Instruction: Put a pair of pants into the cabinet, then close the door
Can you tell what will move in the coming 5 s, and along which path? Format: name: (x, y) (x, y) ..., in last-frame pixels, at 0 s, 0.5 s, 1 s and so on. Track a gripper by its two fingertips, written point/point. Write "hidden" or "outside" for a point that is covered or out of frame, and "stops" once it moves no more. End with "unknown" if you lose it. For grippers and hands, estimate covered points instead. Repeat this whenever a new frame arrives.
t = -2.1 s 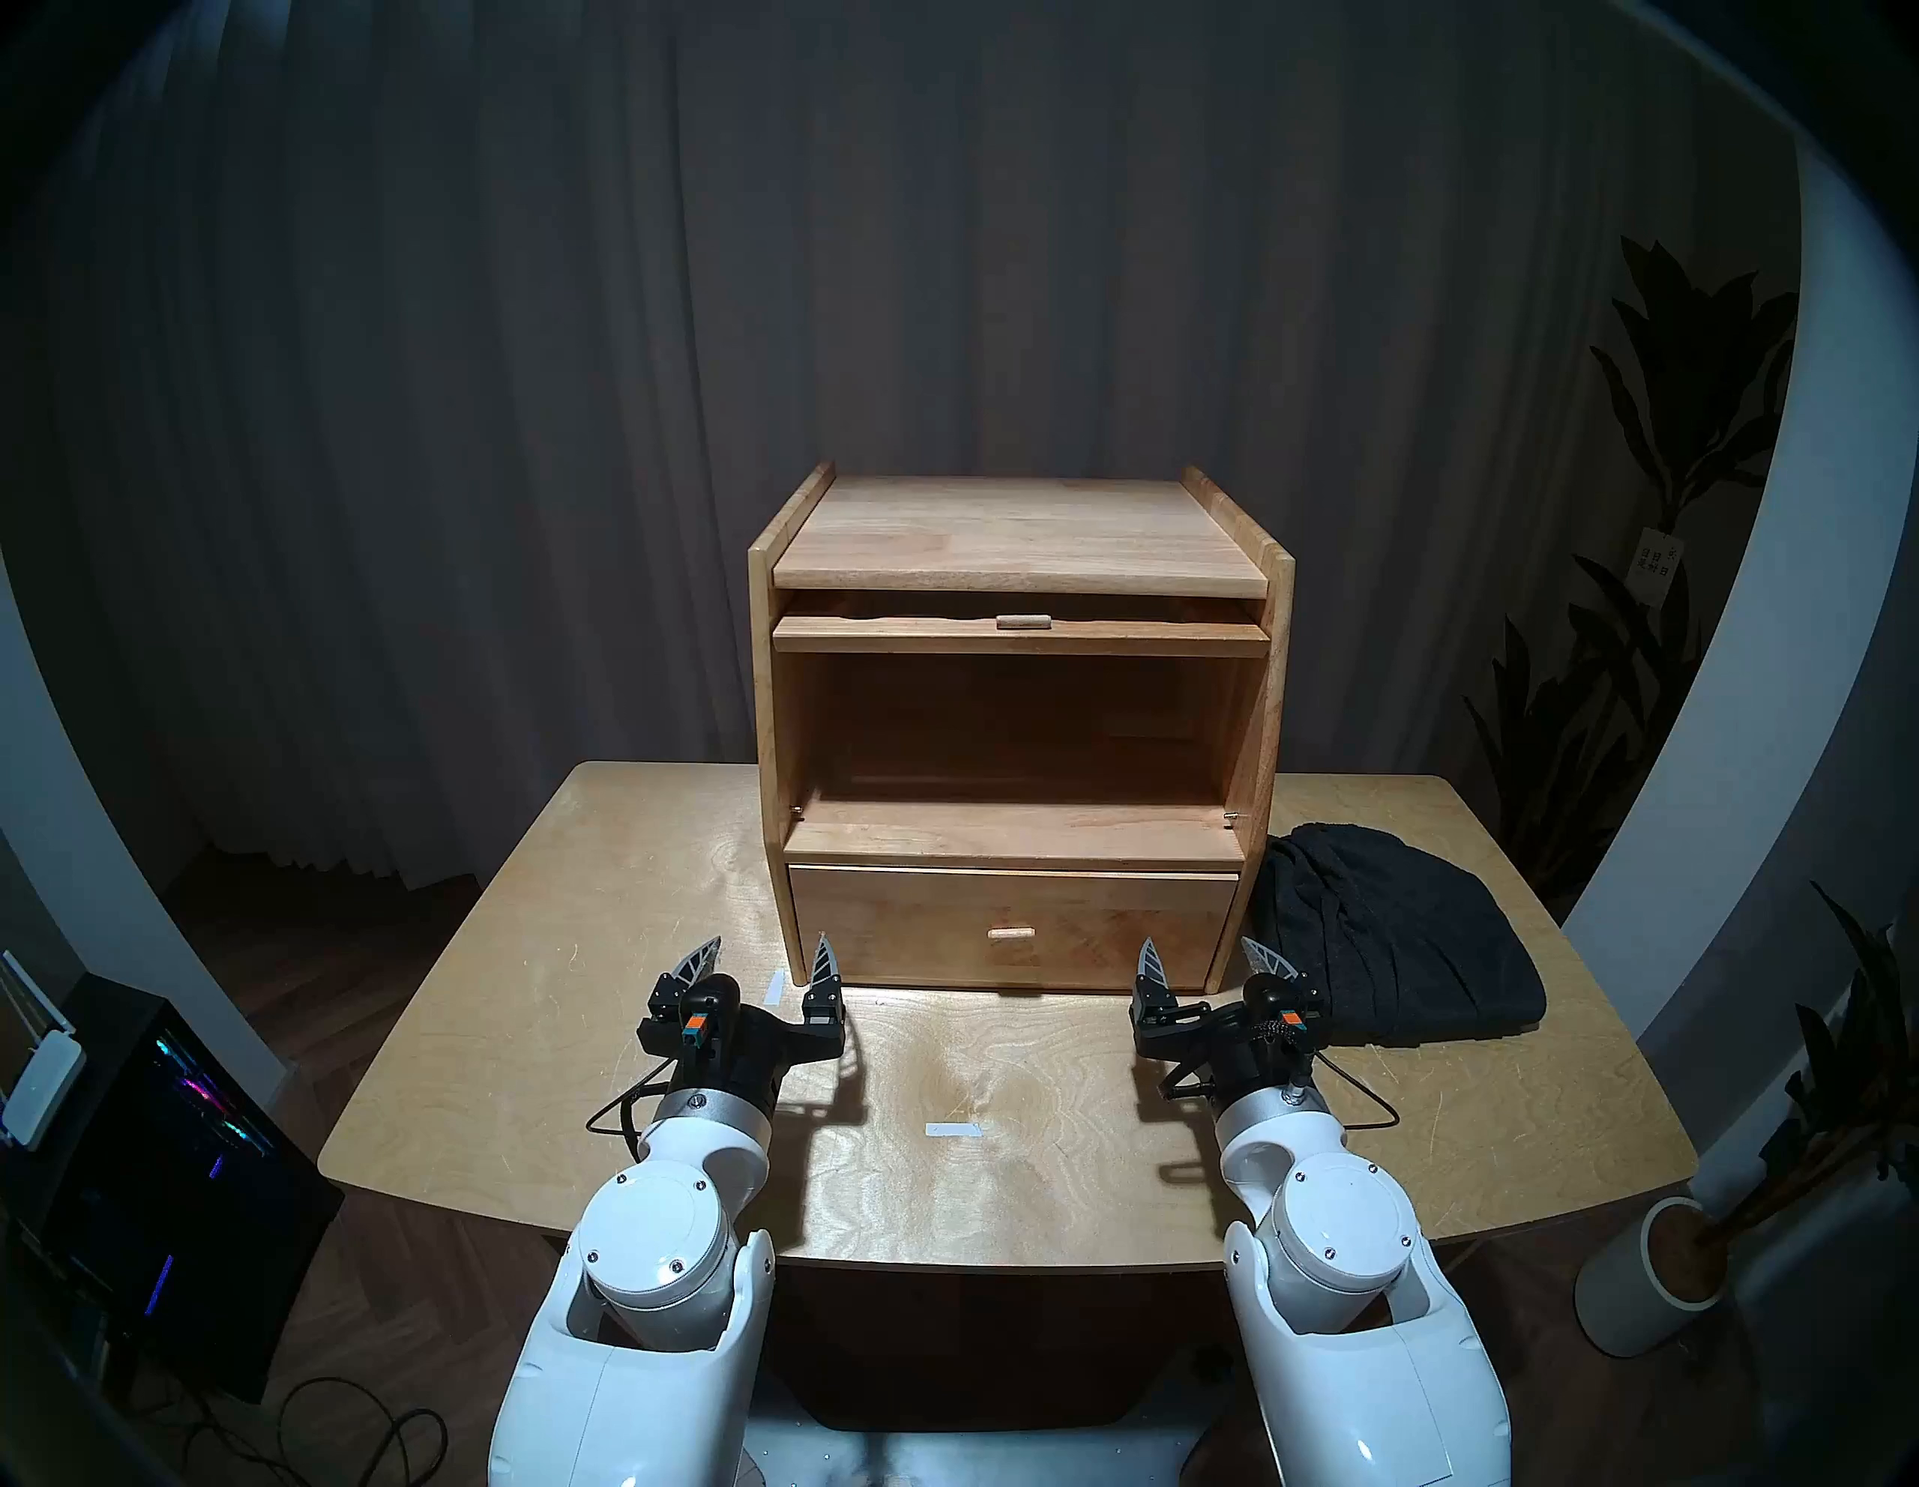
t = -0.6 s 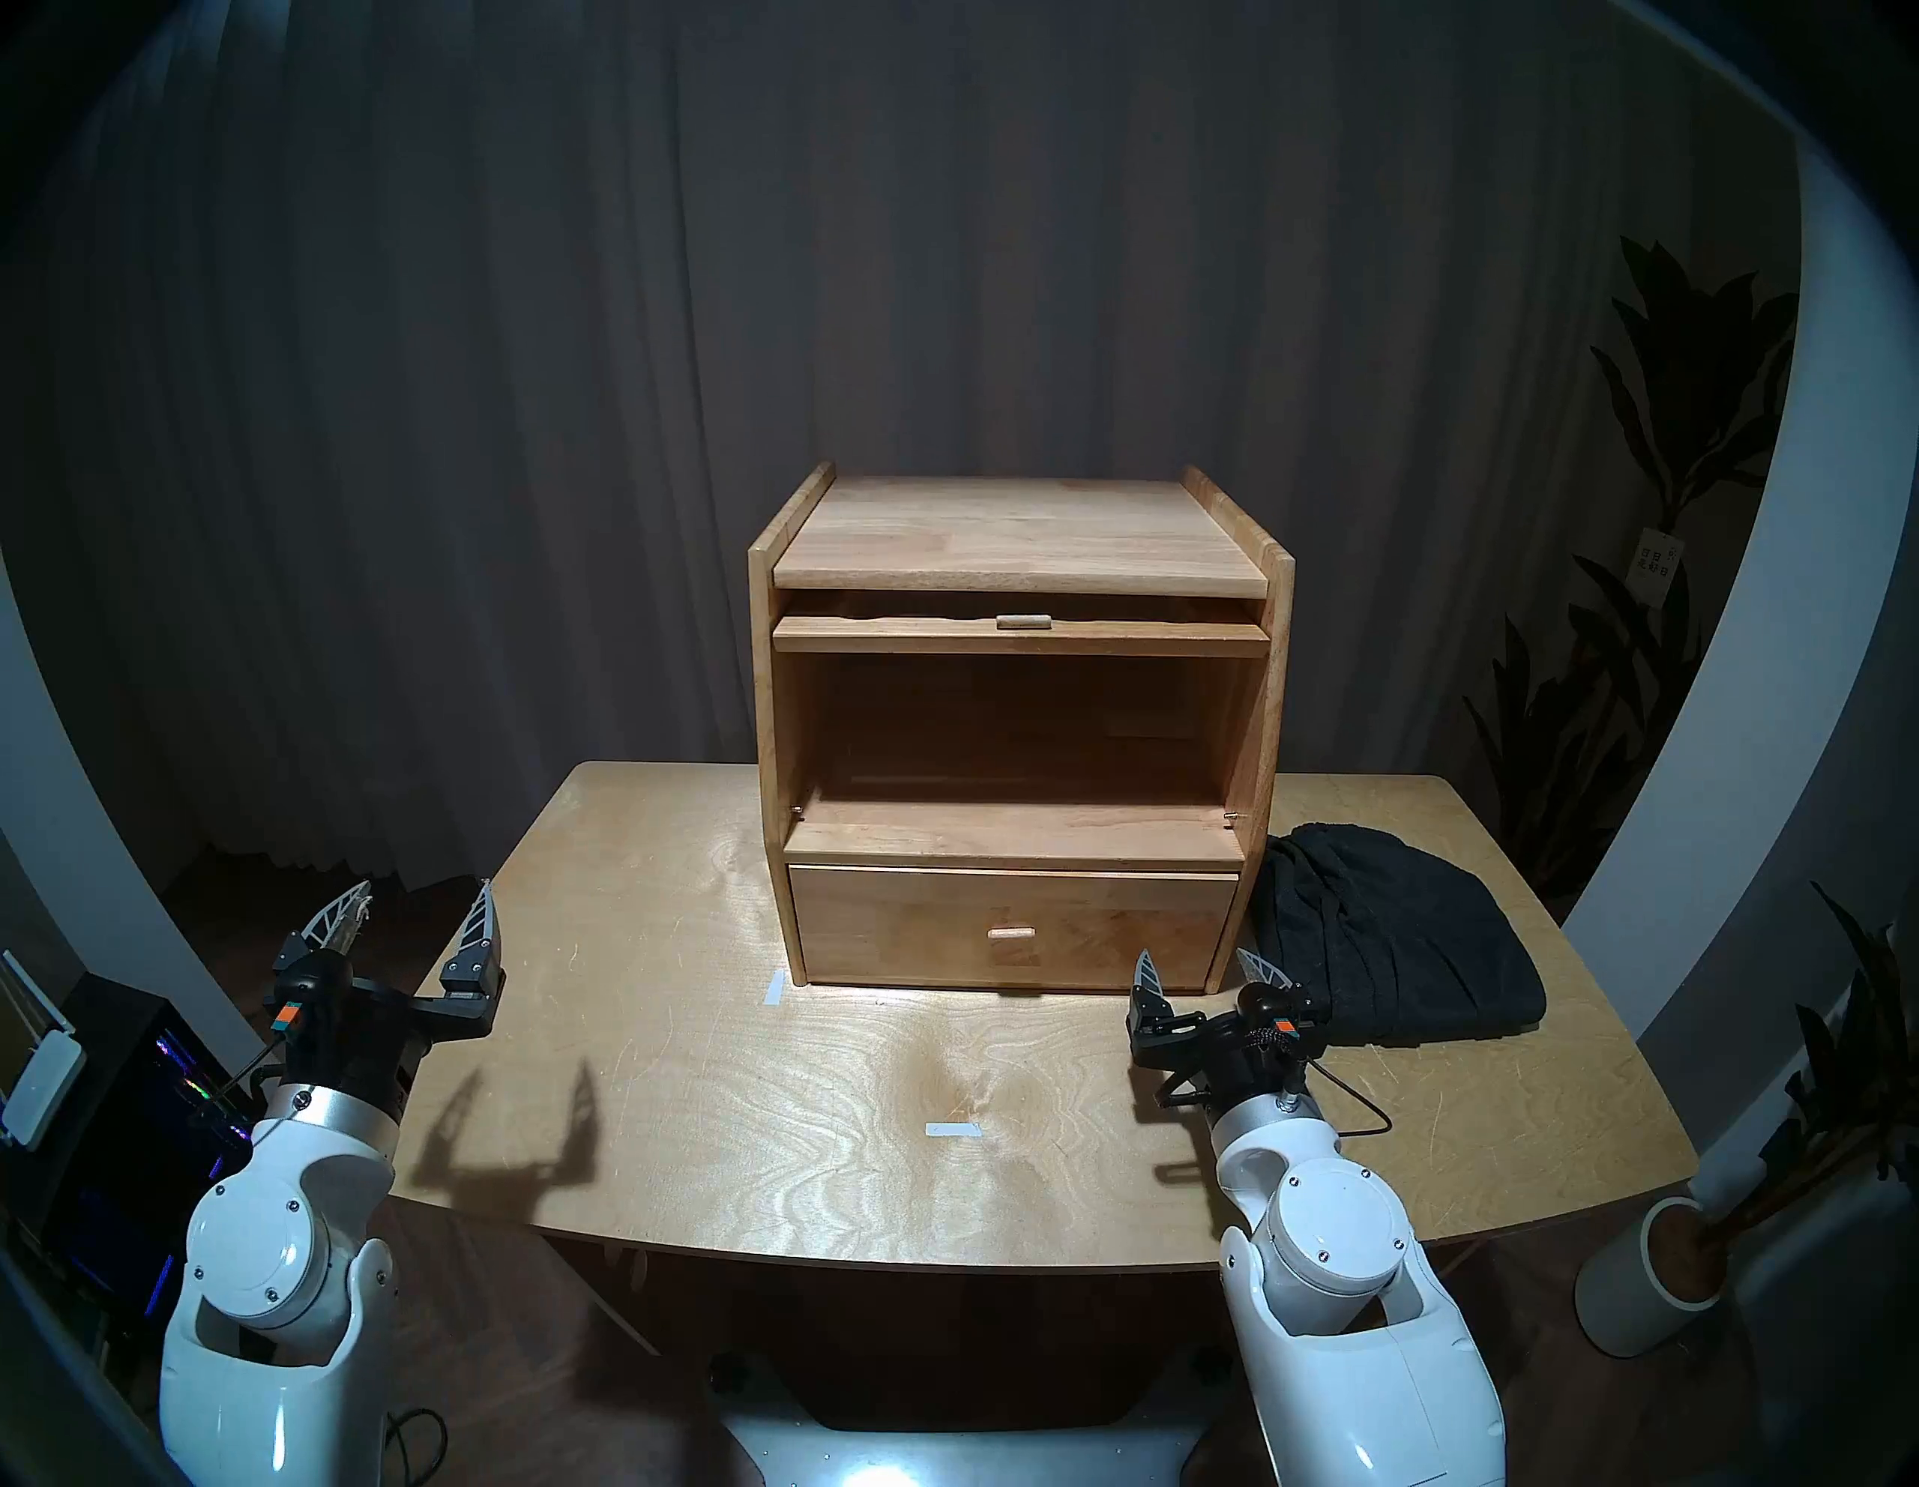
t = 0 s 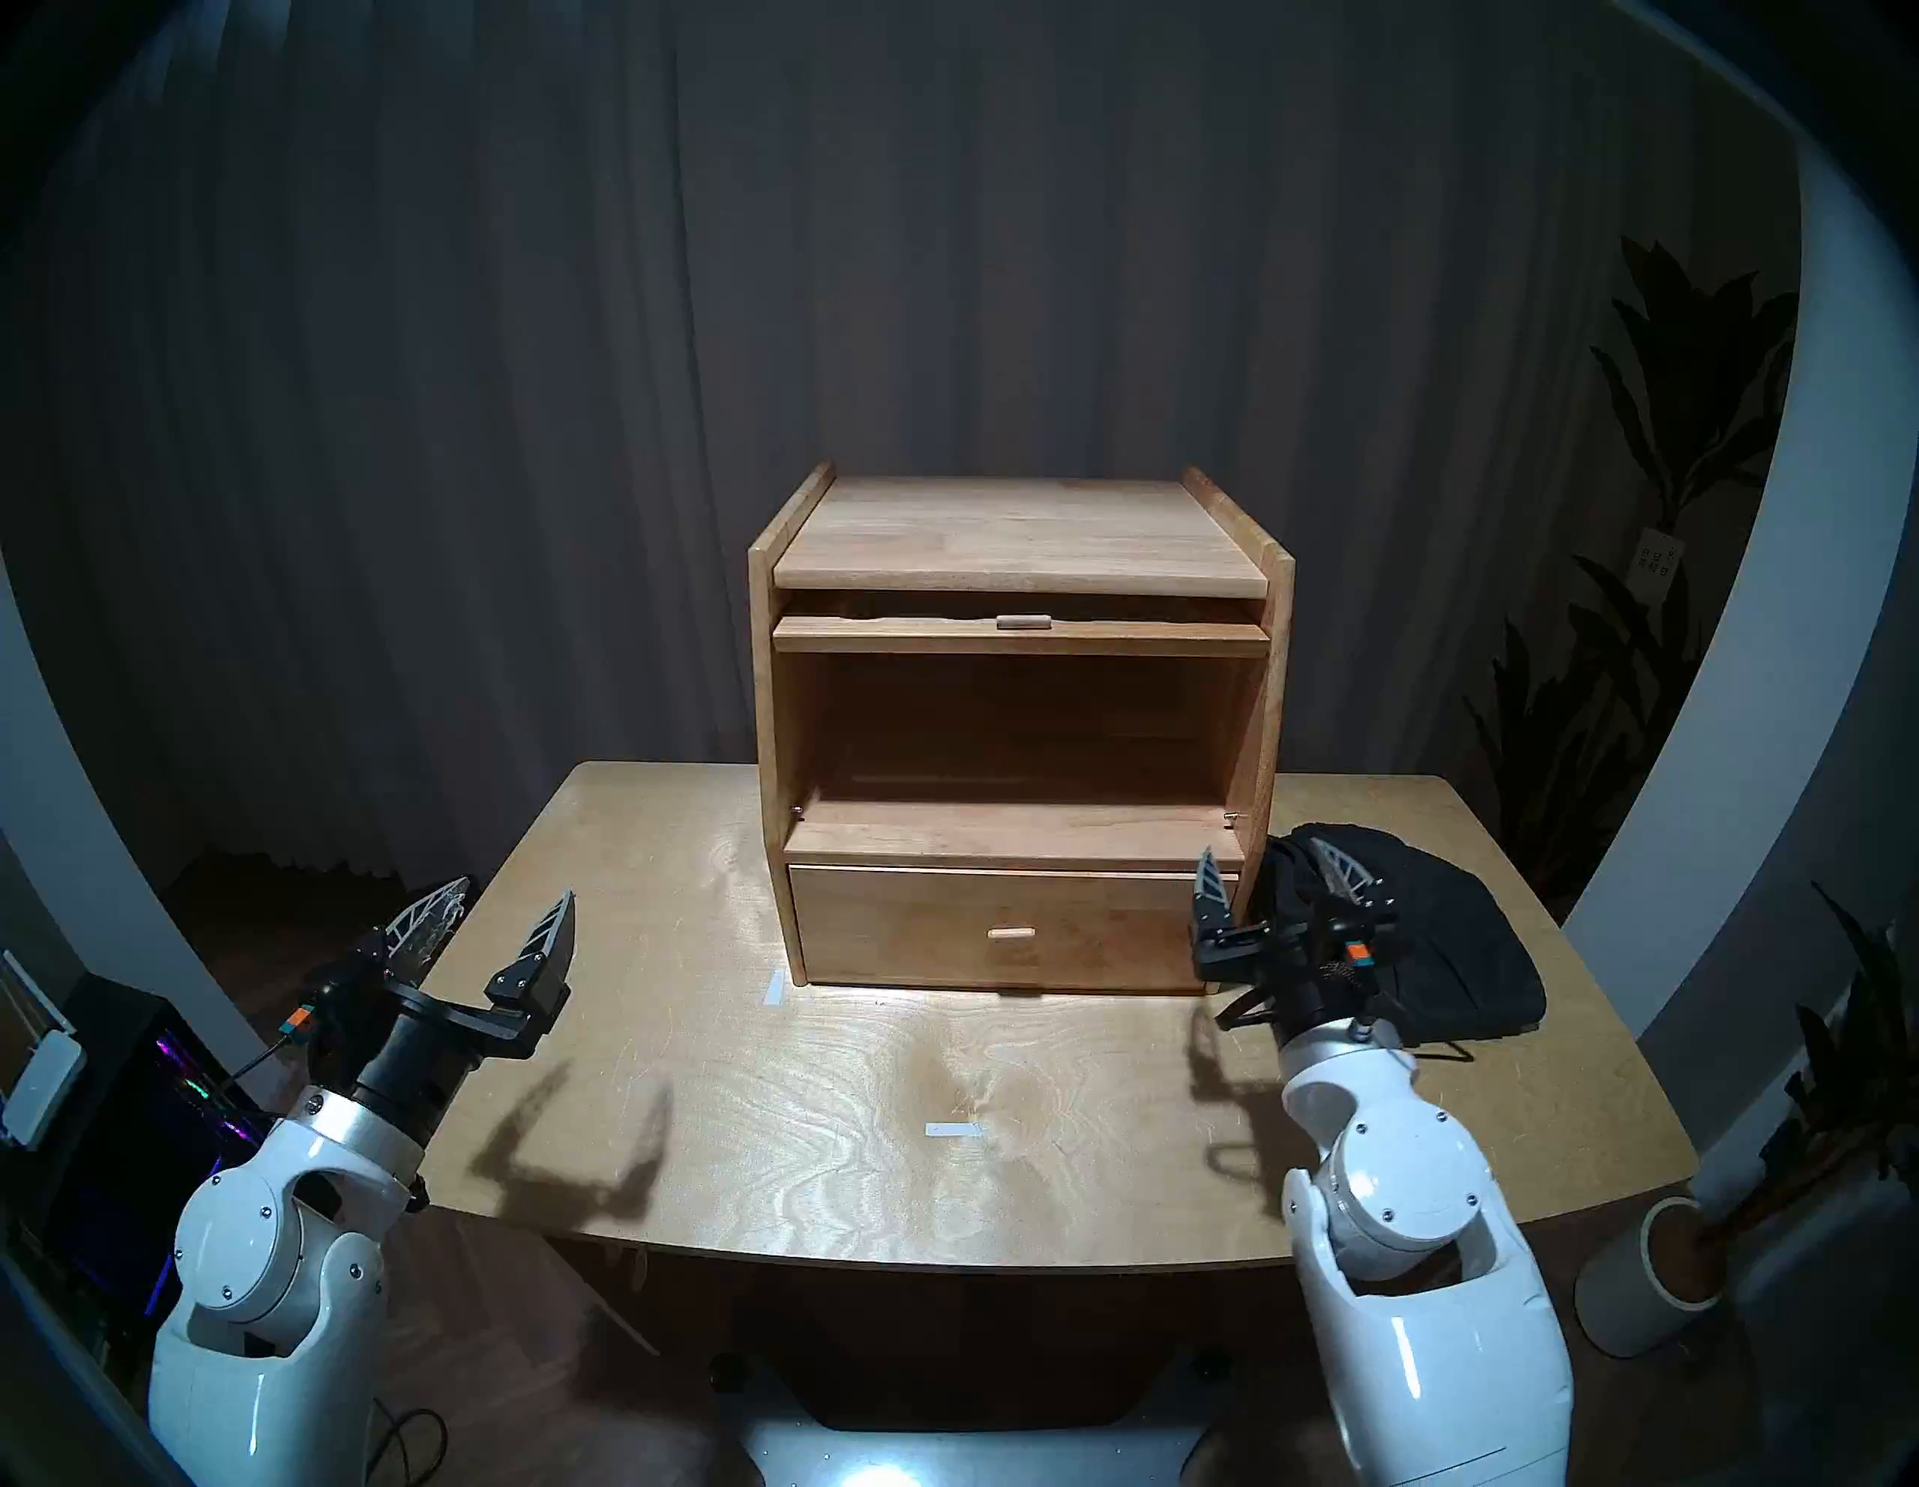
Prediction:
black pants: (1391, 941) (1391, 941) (1391, 941) (1391, 941) (1391, 941) (1391, 941) (1391, 941) (1383, 929) (1345, 864) (1297, 779) (1214, 610)
robot's left gripper: (474, 885)/(568, 897) (486, 885)/(575, 900) (495, 886)/(578, 903) (506, 887)/(580, 907) (516, 889)/(574, 914) (517, 897)/(559, 923) (515, 901)/(543, 929) (514, 903)/(531, 933) (507, 905)/(510, 939) stops
robot's right gripper: (1313, 839)/(1214, 847) (1499, 795)/(1390, 824) (1555, 811)/(1457, 870) (1581, 991)/(1524, 1072) (1563, 1065)/(1545, 1156) (1476, 1021)/(1485, 1110) (1424, 980)/(1440, 1064) (1401, 936)/(1400, 1015) (1360, 925)/(1357, 933) (1360, 713)/(1353, 720) (1376, 495)/(1365, 502)

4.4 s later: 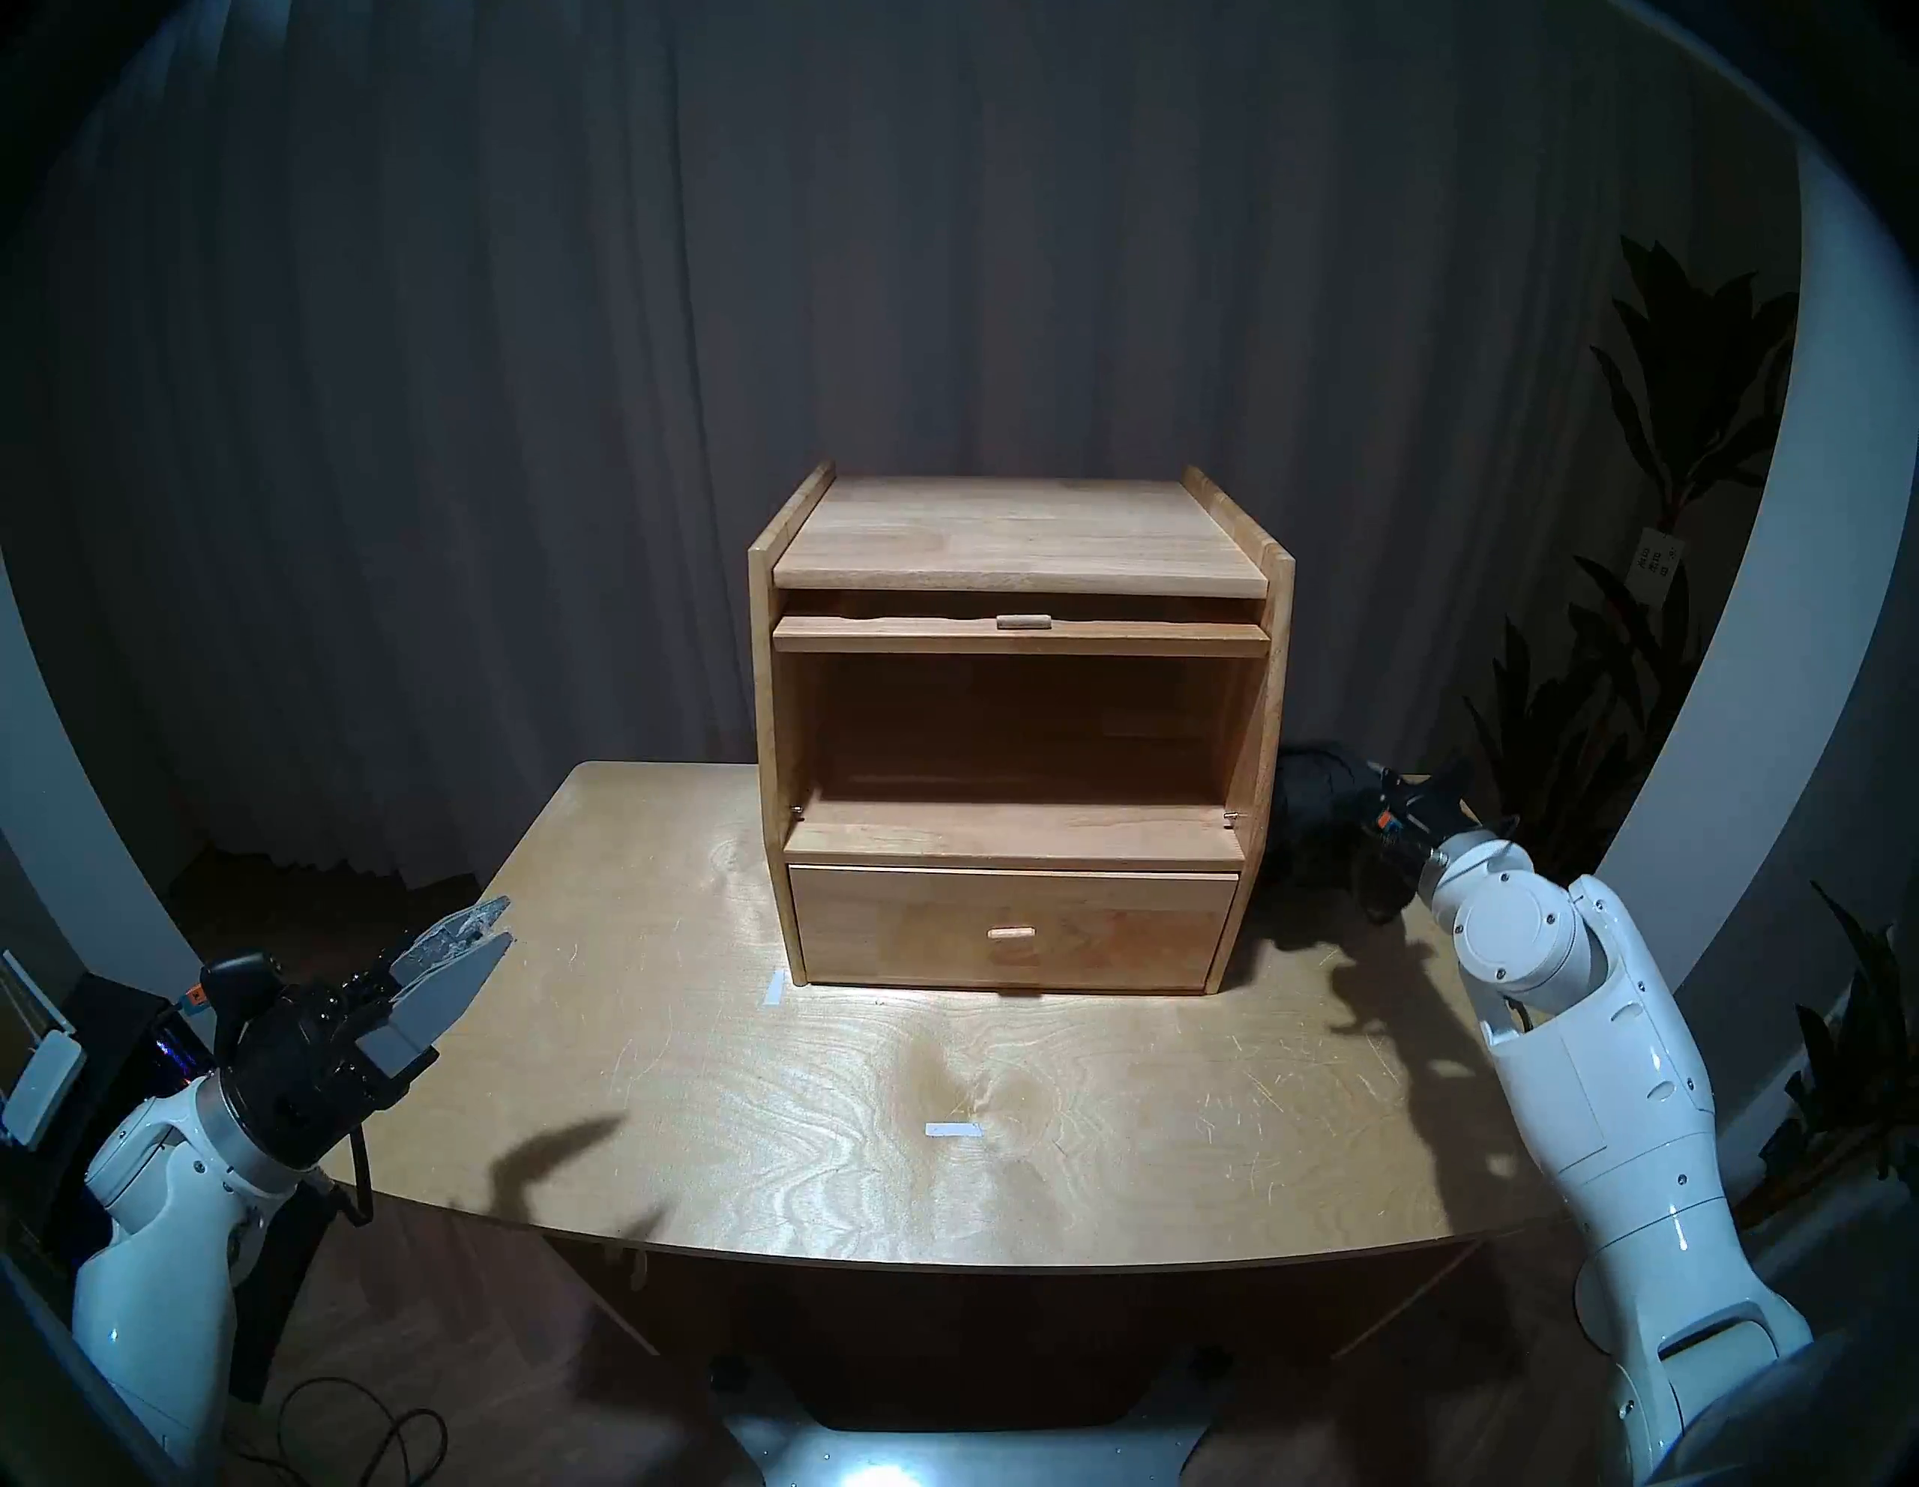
black pants: (1313, 812) (1230, 644) (1147, 476) (1056, 444) (953, 617) (957, 764) (1028, 788) (948, 824) (980, 785) (978, 777) (960, 790)
robot's right gripper: (1353, 758)/(1347, 766) (1376, 534)/(1366, 540) (1307, 313)/(1293, 320) (1049, 232)/(1033, 240) (947, 534)/(935, 536) (1052, 684)/(1041, 682) (1110, 673)/(1099, 671) (1007, 730)/(997, 731) (1045, 686)/(1035, 687) (1053, 691)/(1045, 693) (1072, 712)/(999, 725)

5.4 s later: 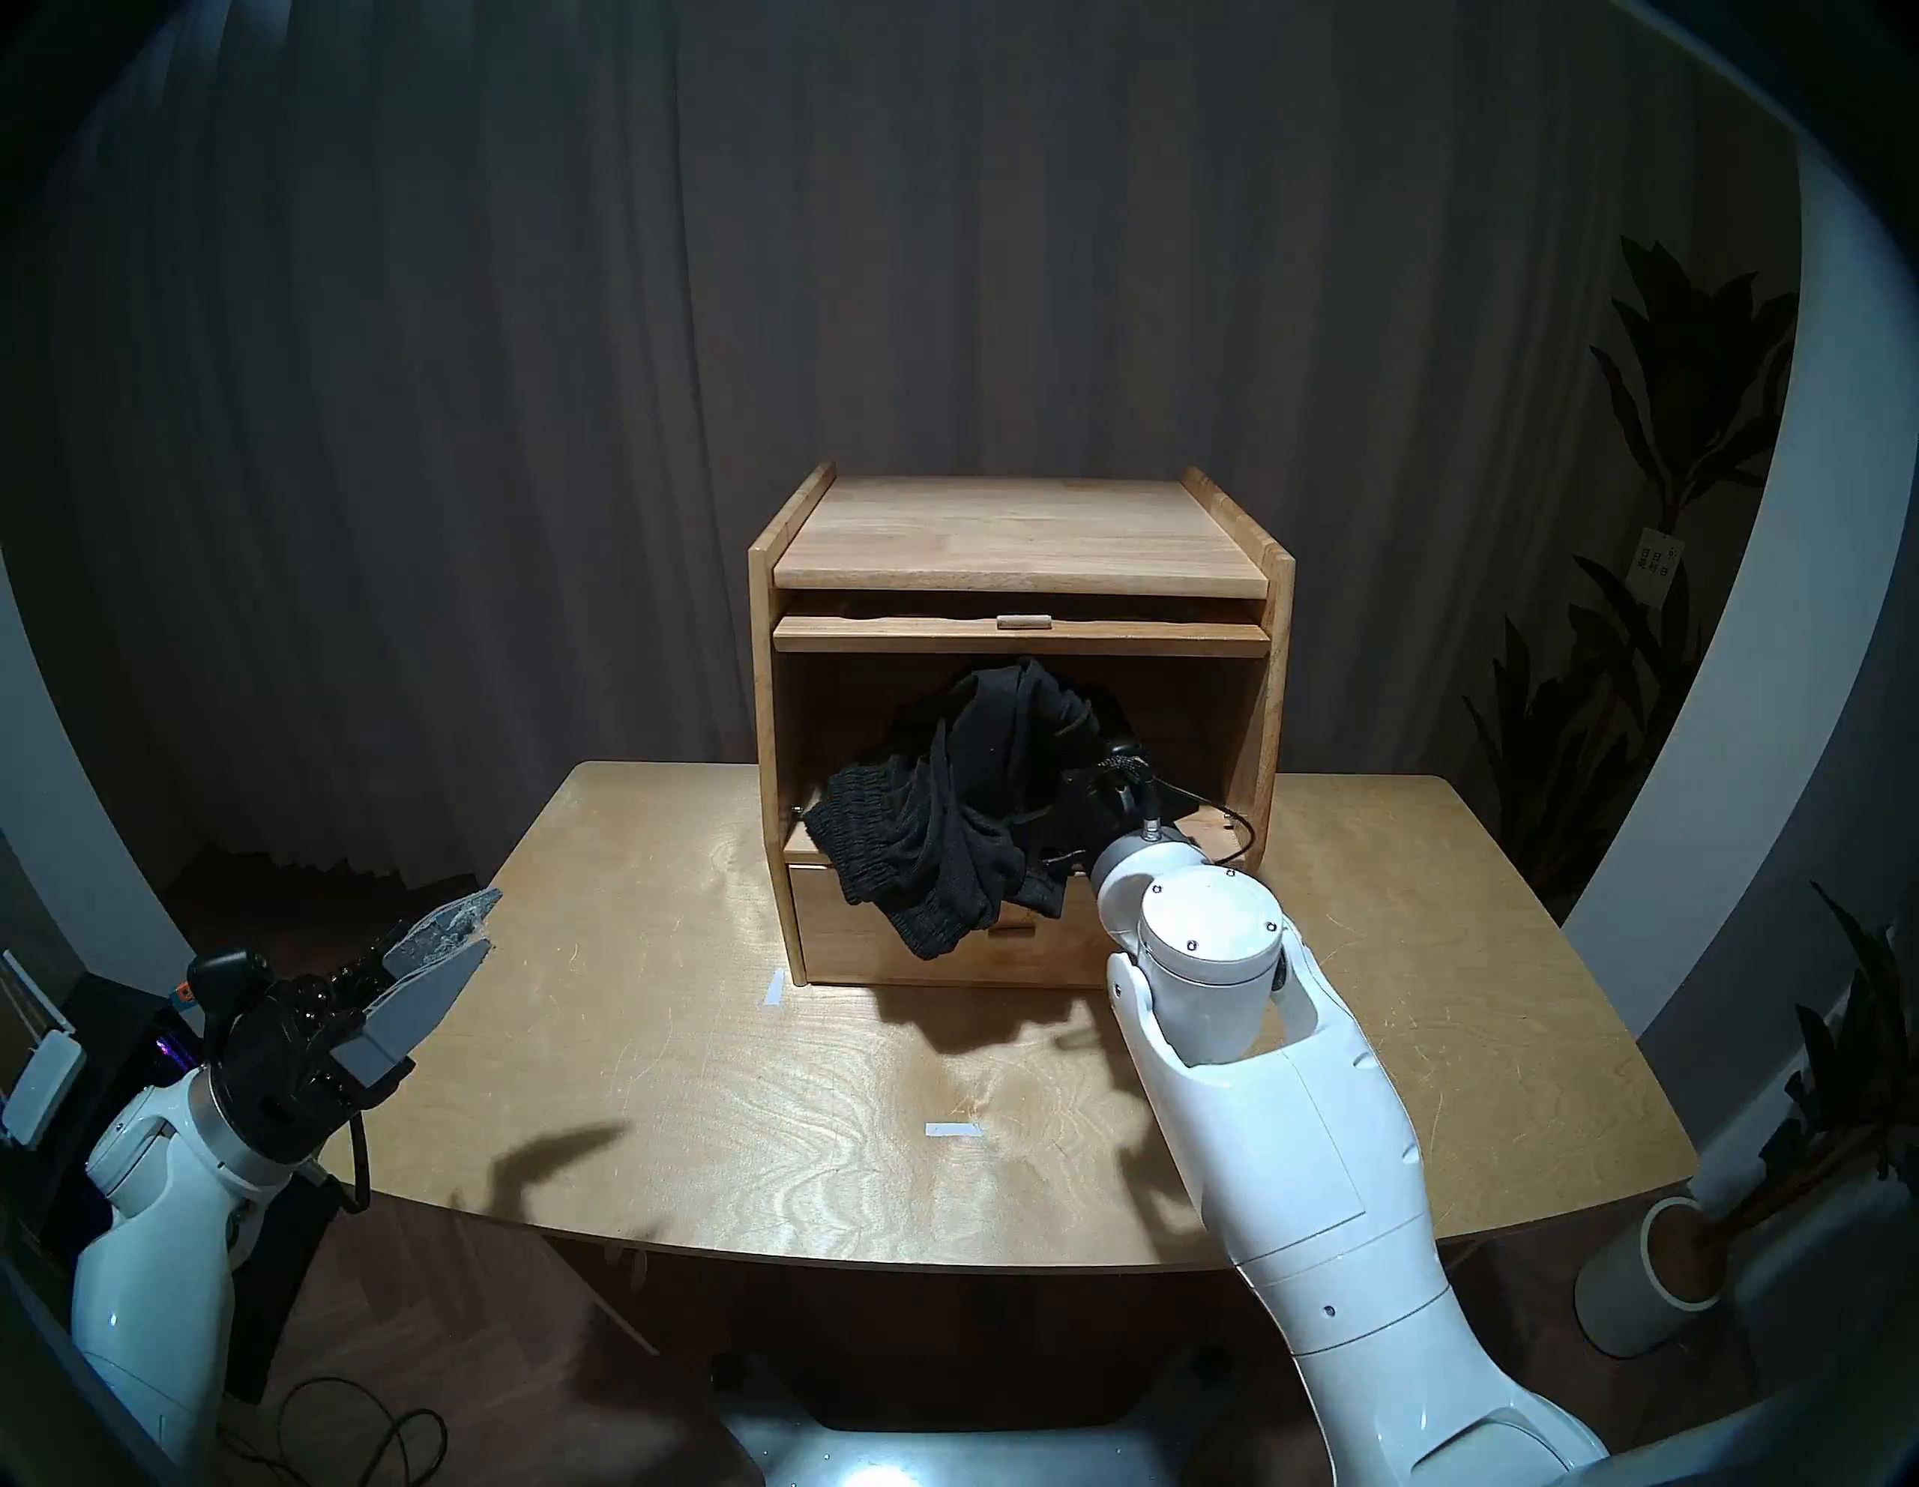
black pants: (959, 800) (1023, 792) (1027, 774) (1034, 755) (1023, 755) (995, 774) (968, 795) (969, 807) (978, 822) (980, 827) (990, 814)
robot's right gripper: (1103, 740)/(1026, 753) (1111, 725)/(1106, 726) (1119, 694)/(1115, 694) (1149, 688)/(1144, 687) (1184, 707)/(1106, 676) (1134, 741)/(1048, 715) (1122, 788)/(1028, 769) (1135, 788)/(1035, 787) (1167, 771)/(1073, 798) (1085, 801)/(1041, 833) (1101, 749)/(1098, 751)

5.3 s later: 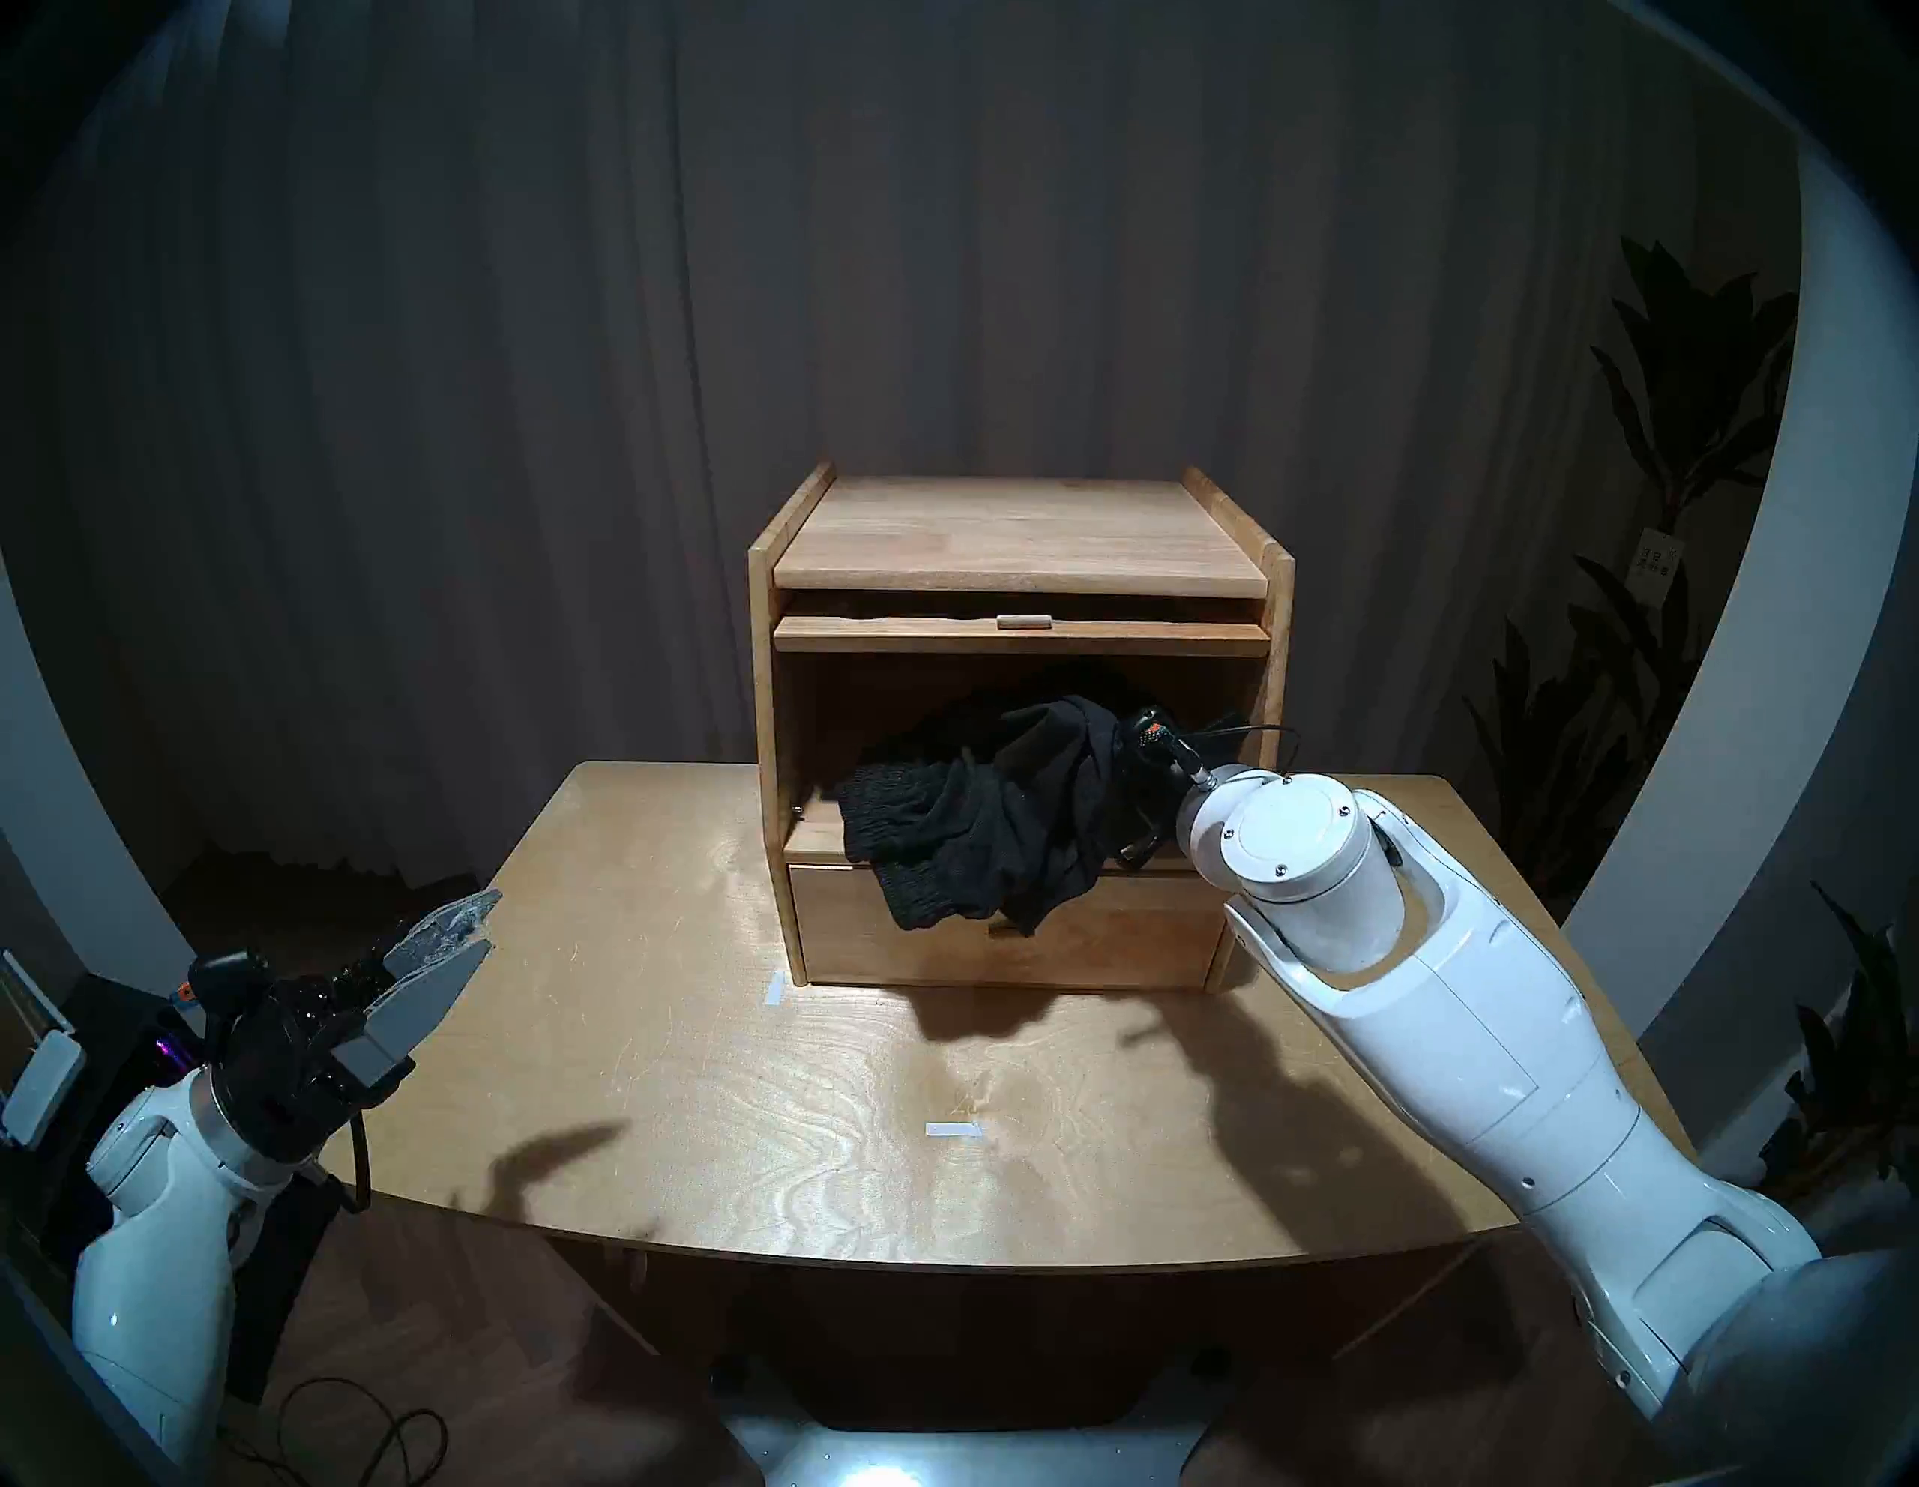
black pants: (996, 806) (983, 792) (930, 812) (930, 812) (930, 812) (930, 812) (930, 812) (945, 790) (971, 764) (994, 751) (991, 757)
robot's right gripper: (1111, 738)/(1108, 740) (1082, 722)/(1079, 724) (1029, 704)/(987, 780) (1089, 747)/(1053, 828) (1088, 780)/(1062, 876) (1020, 824)/(1002, 882) (932, 879)/(931, 882) (933, 807)/(932, 810) (987, 748)/(986, 751) (1070, 722)/(1068, 725) (1039, 691)/(1004, 768)

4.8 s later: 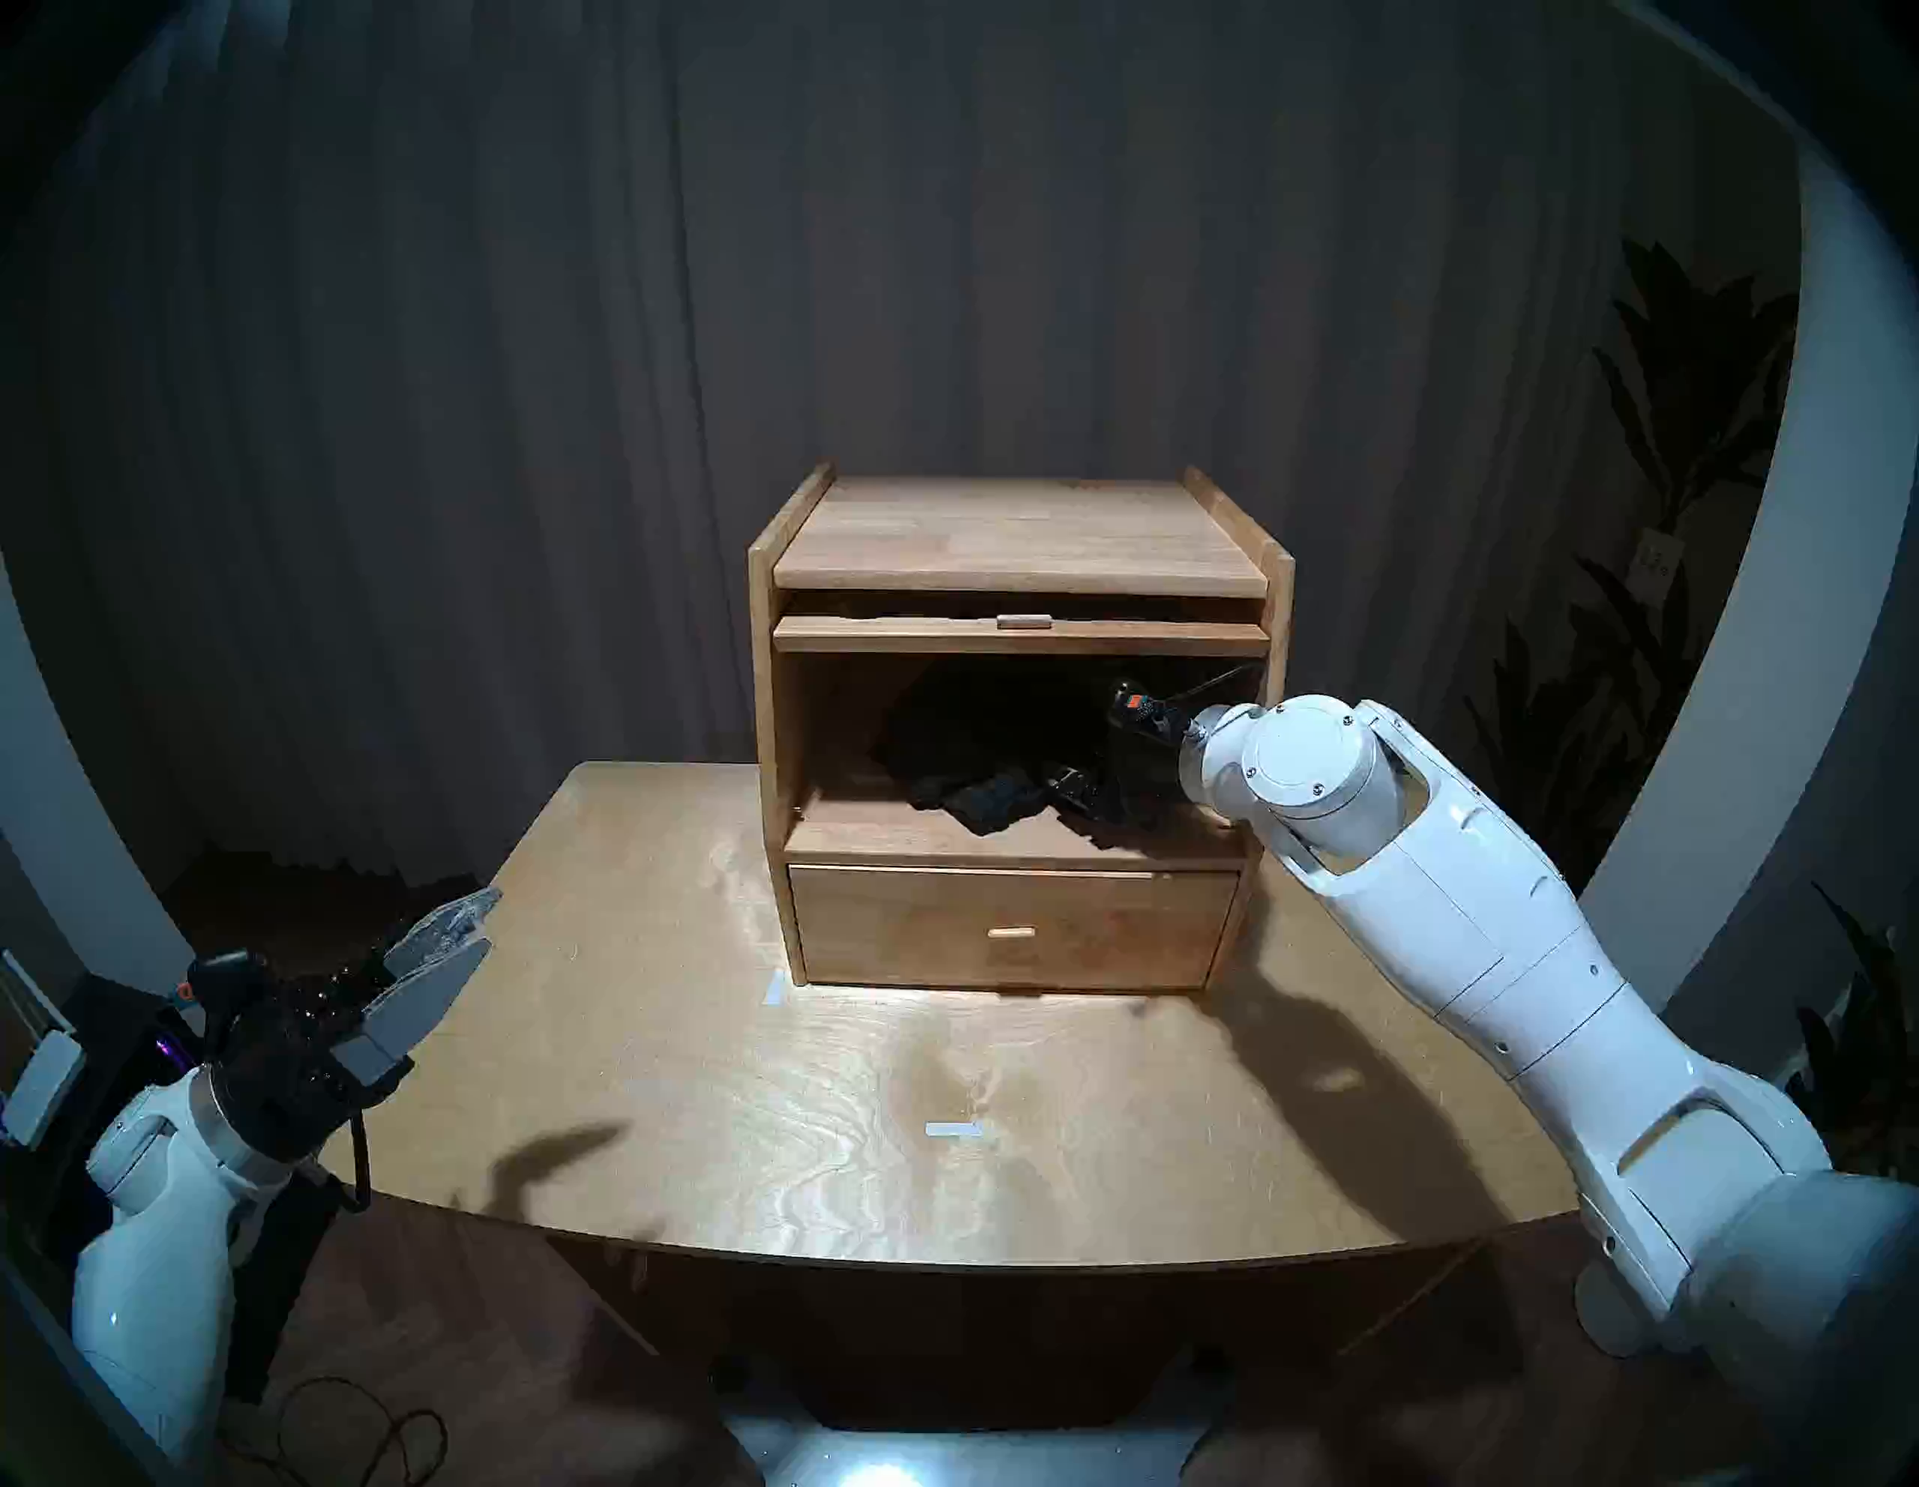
black pants: (996, 752) (983, 764) (983, 761) (983, 761) (983, 761) (974, 746) (948, 738) (938, 735) (935, 745) (933, 769) (932, 774)
robot's right gripper: (1065, 714)/(1064, 717) (970, 699)/(938, 789) (889, 755)/(865, 866) (1002, 801)/(1001, 804) (934, 821)/(933, 824) (951, 790)/(950, 793) (902, 775)/(901, 778) (870, 758)/(869, 761) (831, 761)/(816, 855) (676, 511)/(646, 641) (826, 266)/(764, 409)

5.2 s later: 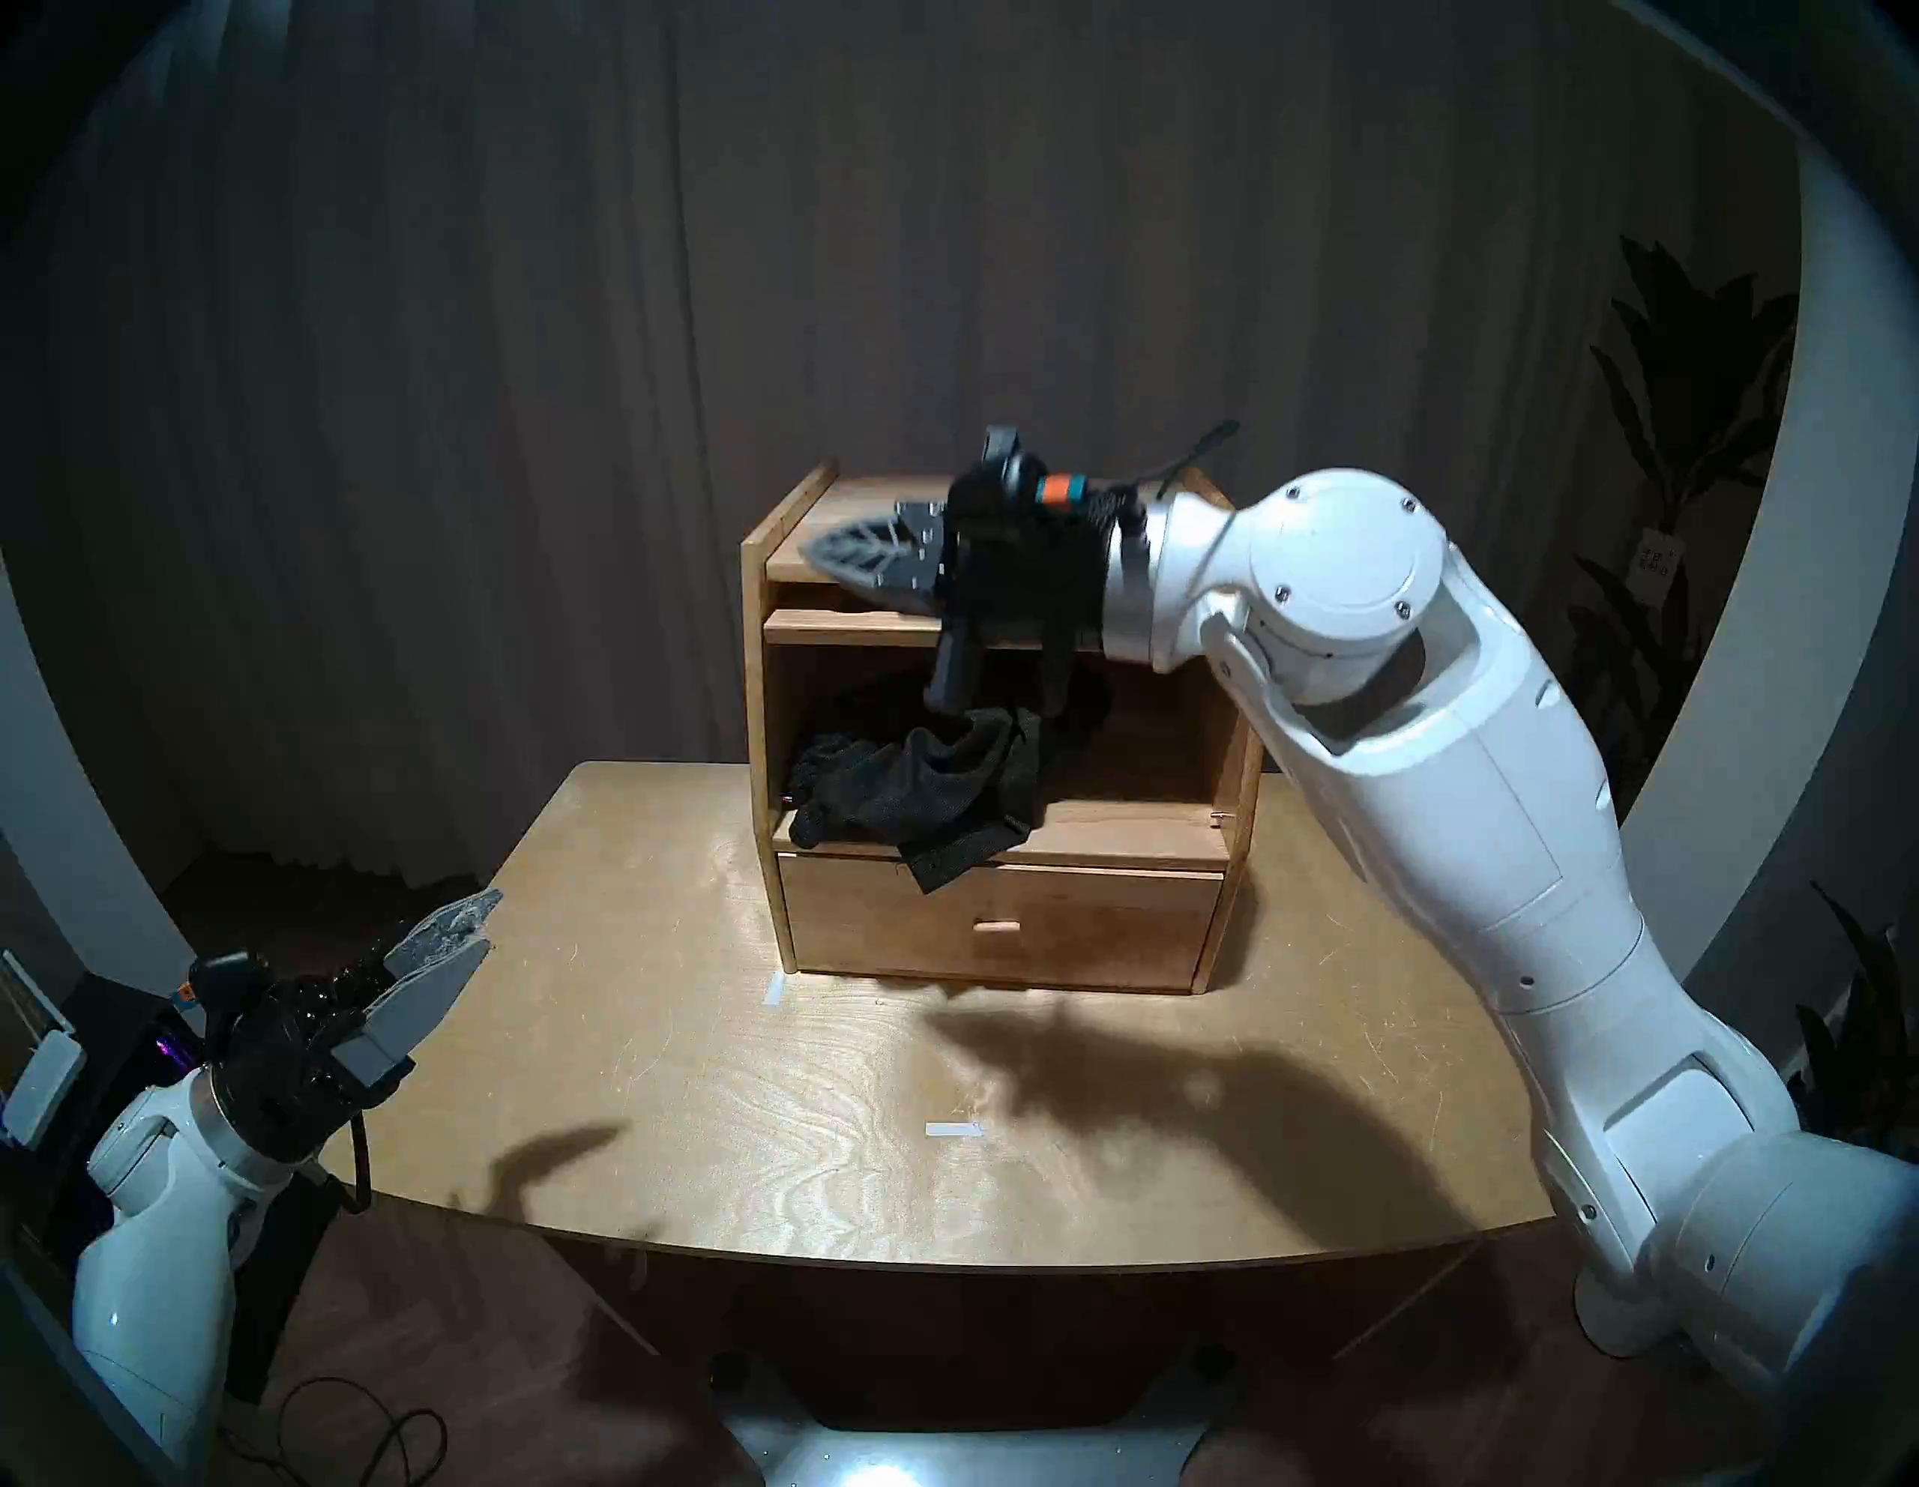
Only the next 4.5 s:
robot's right gripper: (809, 510)/(801, 538) (946, 825)/(945, 828) (1013, 804)/(1012, 807) (978, 794)/(976, 797) (1007, 736)/(1006, 738) (1019, 717)/(1018, 720) (1076, 680)/(1074, 682) (1067, 690)/(1024, 764) (1019, 708)/(975, 793) (948, 745)/(905, 846)

